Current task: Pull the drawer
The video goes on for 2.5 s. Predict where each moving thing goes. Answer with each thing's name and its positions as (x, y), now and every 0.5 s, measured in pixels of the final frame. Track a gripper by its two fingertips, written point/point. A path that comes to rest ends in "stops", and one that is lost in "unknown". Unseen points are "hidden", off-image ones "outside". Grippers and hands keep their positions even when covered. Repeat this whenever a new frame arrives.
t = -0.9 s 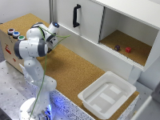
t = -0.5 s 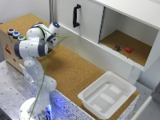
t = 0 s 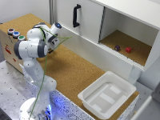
wooden drawer with black handle: (35, 44) (39, 47) (42, 50) (45, 53) (46, 54) (46, 54)
gripper: (48, 46)/(47, 45) (53, 49)/(52, 48) (58, 52)/(56, 50) (62, 55)/(61, 53) (63, 57)/(62, 54) (67, 59)/(63, 52)

